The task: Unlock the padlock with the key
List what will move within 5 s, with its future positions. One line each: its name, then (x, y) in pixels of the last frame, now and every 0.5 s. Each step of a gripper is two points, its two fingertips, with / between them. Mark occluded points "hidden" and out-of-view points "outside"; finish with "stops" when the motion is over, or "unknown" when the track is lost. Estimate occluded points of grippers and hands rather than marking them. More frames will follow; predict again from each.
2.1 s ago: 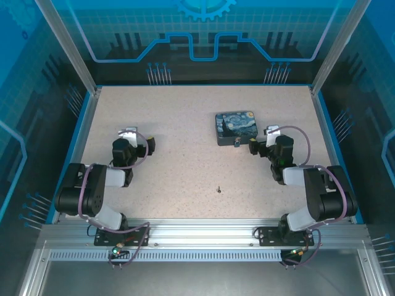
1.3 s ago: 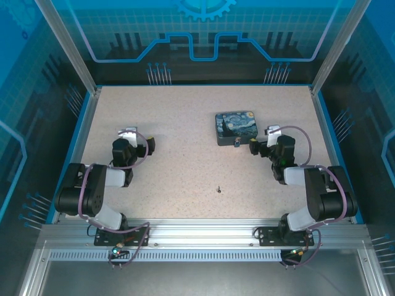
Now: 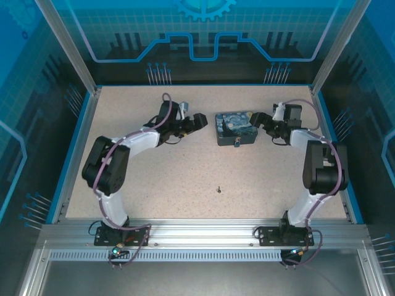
Starry Night tin box: (236, 128) (236, 128) (225, 134) (204, 149) (197, 153) stops
small padlock: (237, 144) (237, 144) (224, 150) (200, 164) (193, 168) stops
robot's left gripper: (192, 129)/(206, 123) (214, 128)/(227, 122) (207, 132)/(221, 125) (184, 145)/(199, 138) (167, 137)/(182, 129) (155, 140)/(171, 134) (154, 144)/(170, 138) stops
robot's right gripper: (250, 120)/(263, 127) (244, 119)/(255, 125) (233, 128)/(244, 133) (210, 151)/(222, 153) (214, 157)/(229, 158) (217, 184)/(231, 183) (212, 186)/(224, 183) (216, 187)/(227, 185) (219, 190)/(228, 189) (222, 193)/(229, 192) (225, 193)/(228, 193)

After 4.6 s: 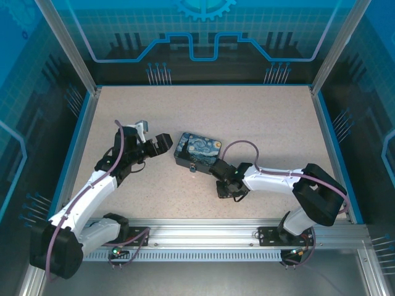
robot's left gripper: (154, 145)/(170, 139) (154, 145)/(170, 139) (155, 146)/(171, 140) (157, 148)/(173, 142) (157, 148)/(173, 142) (157, 148)/(173, 142) (159, 147)/(174, 140) (172, 149)/(176, 134) (180, 147)/(182, 137) (181, 145)/(183, 138) (184, 146)/(185, 143)
robot's right gripper: (223, 193)/(229, 192) (226, 193)/(228, 193) (227, 193)/(229, 193) (225, 187)/(228, 186) (226, 194)/(231, 193) (227, 193)/(228, 193) (215, 173)/(215, 173) (197, 155)/(197, 155) (186, 149)/(186, 148) stops

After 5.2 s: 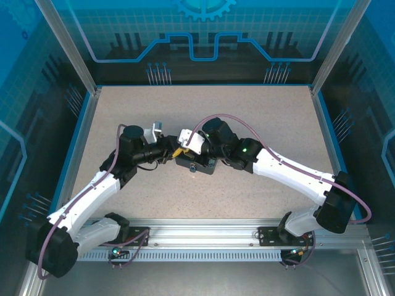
small metal key: hidden hidden hidden (187, 141) (189, 141) (189, 141) (189, 141) (193, 145) (197, 147) (202, 149) (203, 148)
robot's left gripper: (184, 146)/(185, 143) (184, 144)/(184, 144) (180, 139)/(180, 139) (185, 135)/(185, 135) (189, 136)/(189, 136) (190, 135)/(190, 135) (190, 135)/(190, 135) (178, 132)/(190, 139) (169, 164)/(182, 168) (176, 175)/(191, 182) (180, 171)/(194, 178)
robot's right gripper: (186, 149)/(186, 149) (186, 148)/(186, 148) (196, 154)/(199, 145) (200, 153)/(205, 145) (193, 147)/(196, 141) (190, 144)/(191, 140) (190, 143)/(190, 143) (196, 146)/(196, 146) (205, 156)/(205, 156) (207, 150)/(207, 150) (205, 147)/(205, 147)

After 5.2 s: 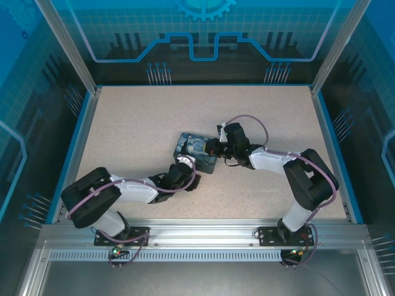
Starry Night tin box: (197, 153) (197, 152) (198, 150) (200, 149) (204, 145) stops
small metal key: (202, 147) (202, 147) (202, 147) (204, 147) (214, 149) (214, 151) (208, 148) (204, 146) (204, 146) (205, 145) (212, 139)
robot's left gripper: (182, 169)/(196, 175) (186, 165)/(199, 171) (192, 167)/(196, 169) (194, 165)/(197, 167) (200, 163)/(201, 164) (189, 159)/(198, 162) (190, 158)/(201, 163) (191, 157)/(201, 163) (194, 157)/(199, 159) stops
robot's right gripper: (205, 148)/(205, 148) (205, 148)/(205, 148) (205, 149)/(205, 149) (206, 147)/(206, 147) (217, 148)/(217, 148) (218, 152)/(218, 152) (208, 146)/(208, 146) (206, 146)/(206, 146) (206, 146)/(206, 146) (206, 146)/(206, 146) (215, 140)/(215, 140)

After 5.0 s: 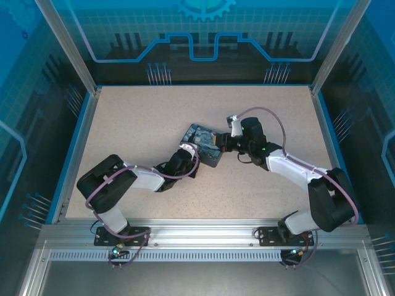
small padlock: hidden hidden hidden (207, 160) (208, 160) (208, 160) (208, 159) (208, 158) (209, 154) (209, 152) (208, 151)
small metal key: (212, 139) (221, 160) (220, 169) (215, 169) (214, 168) (213, 166) (213, 165) (213, 163) (214, 161) stops
robot's left gripper: (193, 160)/(196, 161) (197, 160)/(199, 161) (201, 160)/(203, 160) (202, 162)/(205, 162) (203, 162)/(205, 161) (203, 162)/(205, 161) (203, 162)/(205, 161) (203, 161)/(206, 160) (205, 159)/(207, 158) stops
robot's right gripper: (215, 139)/(215, 139) (223, 161)/(223, 161) (221, 172)/(221, 172) (215, 174)/(215, 174) (214, 171)/(214, 171) (212, 169)/(212, 169) (211, 168)/(211, 168) (212, 167)/(212, 167) (213, 164)/(213, 164) stops

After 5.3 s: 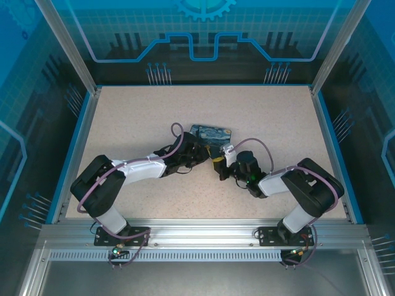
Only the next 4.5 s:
robot's right gripper: (213, 161)/(213, 161) (212, 161)/(212, 161) (212, 162)/(212, 161) (212, 161)/(212, 161) (214, 158)/(214, 158) (215, 157)/(215, 157) (215, 157)/(215, 156) (216, 156)/(216, 156) (218, 154)/(218, 154) (216, 149)/(216, 149)

